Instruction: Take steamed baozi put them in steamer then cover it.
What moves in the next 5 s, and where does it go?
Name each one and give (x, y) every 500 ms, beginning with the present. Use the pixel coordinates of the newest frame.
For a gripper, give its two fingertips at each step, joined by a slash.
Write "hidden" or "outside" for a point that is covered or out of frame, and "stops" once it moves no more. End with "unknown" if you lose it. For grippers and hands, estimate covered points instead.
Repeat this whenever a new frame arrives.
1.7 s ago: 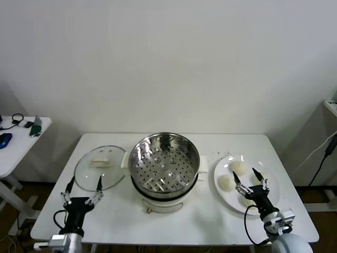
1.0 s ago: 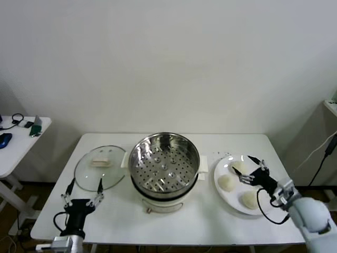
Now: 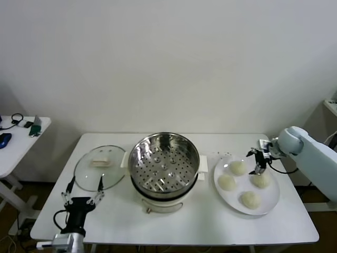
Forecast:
white baozi: (238, 168) (238, 168) (237, 168) (237, 167) (235, 159) (222, 136) (194, 130) (171, 142) (164, 153) stops
robot's left gripper: (74, 178)/(100, 178) (72, 179)/(98, 179) (72, 180)/(97, 180) (70, 181)/(96, 181) (71, 183)/(97, 183) (73, 184)/(99, 185) (74, 186)/(100, 187) (74, 188)/(100, 189) (75, 188)/(101, 189) (75, 187)/(101, 188) (78, 186)/(103, 187)
robot's right gripper: (245, 159)/(248, 176) (240, 160)/(244, 176) (238, 161)/(243, 178) (238, 162)/(242, 176) (234, 151)/(241, 165) (212, 123)/(225, 134) (177, 127)/(194, 133) (159, 147)/(176, 149) (156, 153)/(175, 155) (162, 146)/(181, 149) (193, 130)/(208, 144)

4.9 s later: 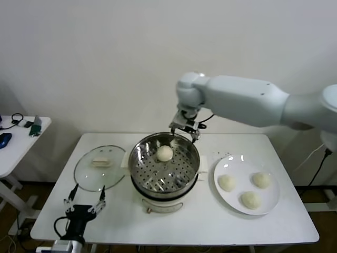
white baozi: (226, 183) (226, 183) (226, 183) (226, 183) (226, 183) (225, 176) (223, 163) (204, 133) (172, 134) (152, 153) (147, 165)
robot's left gripper: (78, 186)/(103, 187) (77, 188)/(103, 189) (76, 192)/(102, 193) (77, 194)/(102, 196) (76, 195)/(101, 196) (76, 196)/(101, 197) (77, 196)/(102, 197) (81, 196)/(106, 198) (81, 196)/(107, 199) (78, 195)/(104, 198) (78, 193)/(103, 197)
robot's right gripper: (185, 132)/(202, 145) (221, 144)/(229, 162) (231, 169)/(236, 187) (229, 174)/(232, 191) (226, 175)/(229, 192) (226, 177)/(229, 191) (223, 156)/(225, 170) (200, 122)/(202, 137) (165, 131)/(167, 147) (148, 153)/(152, 168) (148, 161)/(153, 176)

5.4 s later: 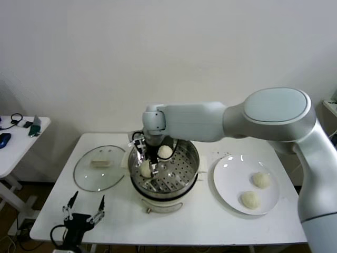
white baozi: (251, 200) (251, 200) (251, 200) (251, 200) (251, 200) (250, 200) (249, 198) (243, 184) (223, 144) (187, 152) (172, 167)
robot's left gripper: (78, 193)/(103, 196) (77, 193)/(103, 196) (77, 190)/(102, 193) (74, 194)/(100, 196) (74, 196)/(99, 199) (74, 198)/(100, 201) (73, 199)/(99, 201) (74, 198)/(99, 201) (75, 198)/(101, 200) (74, 201)/(99, 203) (72, 203)/(97, 205)
robot's right gripper: (149, 160)/(154, 178) (164, 143)/(171, 160) (209, 146)/(217, 165) (240, 171)/(250, 190) (251, 187)/(260, 206) (249, 191)/(259, 210) (247, 192)/(256, 208) (241, 173)/(252, 187) (212, 140)/(229, 149) (174, 153)/(193, 155) (159, 179)/(178, 177)

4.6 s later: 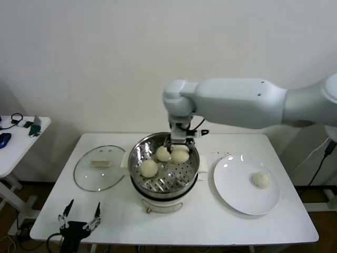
white baozi: (180, 153) (170, 171) (165, 181) stops
white baozi: (261, 180) (261, 180) (261, 180) (261, 180) (261, 180) (261, 180) (261, 180) (260, 180) (256, 175) (241, 154) (225, 132)
robot's left gripper: (73, 201)/(99, 204) (72, 204)/(97, 206) (72, 204)/(98, 206) (74, 203)/(99, 205) (74, 202)/(99, 204) (74, 203)/(100, 205) (75, 204)/(100, 206) (75, 204)/(100, 206) (75, 204)/(100, 206) (76, 203)/(102, 205) (82, 198)/(107, 201)
robot's right gripper: (169, 159)/(189, 159) (159, 181)/(177, 179) (156, 183)/(178, 180) (171, 155)/(192, 159) (214, 137)/(227, 153) (251, 158)/(259, 176) (260, 171)/(266, 188) (262, 173)/(268, 190) (261, 174)/(265, 188) (251, 156)/(254, 170) (228, 125)/(230, 139)

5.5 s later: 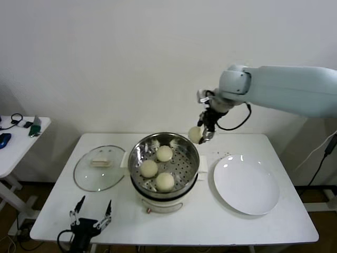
white baozi: (196, 135) (180, 155) (180, 162) stops
robot's left gripper: (85, 198)/(110, 201) (83, 197)/(108, 201) (83, 195)/(108, 199) (83, 195)/(108, 198) (81, 189)/(106, 192) (78, 182)/(104, 185) (74, 177)/(100, 184) (83, 169)/(97, 183) (92, 163)/(97, 177) (97, 156)/(99, 169) (96, 152)/(99, 165)
robot's right gripper: (197, 131)/(199, 147) (182, 151)/(185, 166) (183, 156)/(186, 171) (182, 152)/(186, 169) (177, 126)/(179, 145) (185, 101)/(177, 119) (223, 98)/(207, 109) (257, 126)/(239, 131) (270, 151)/(251, 154) (277, 159)/(256, 161) (278, 161)/(257, 164)

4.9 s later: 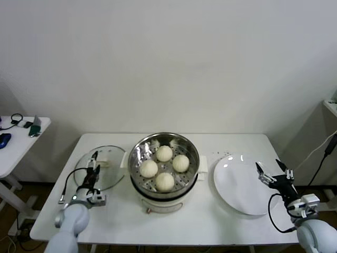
glass lid with cream handle: (101, 168) (101, 168) (101, 168) (100, 167) (99, 168) (91, 160) (78, 156) (89, 151) (118, 152) (148, 151) (162, 157)
robot's left gripper: (96, 153)/(98, 166) (97, 148)/(100, 161) (97, 146)/(100, 159) (98, 148)/(100, 157) (98, 153)/(99, 154) (89, 146)/(89, 147) (70, 140)/(71, 141) (79, 130)/(80, 132) (112, 133)/(112, 134) (142, 131)/(142, 132) (158, 136)/(158, 138)
robot's right gripper: (278, 160)/(258, 163) (277, 161)/(256, 164) (276, 162)/(255, 165) (274, 163)/(253, 167) (273, 163)/(252, 167) (274, 162)/(253, 167) (271, 160)/(251, 165) (265, 157)/(245, 163) stops

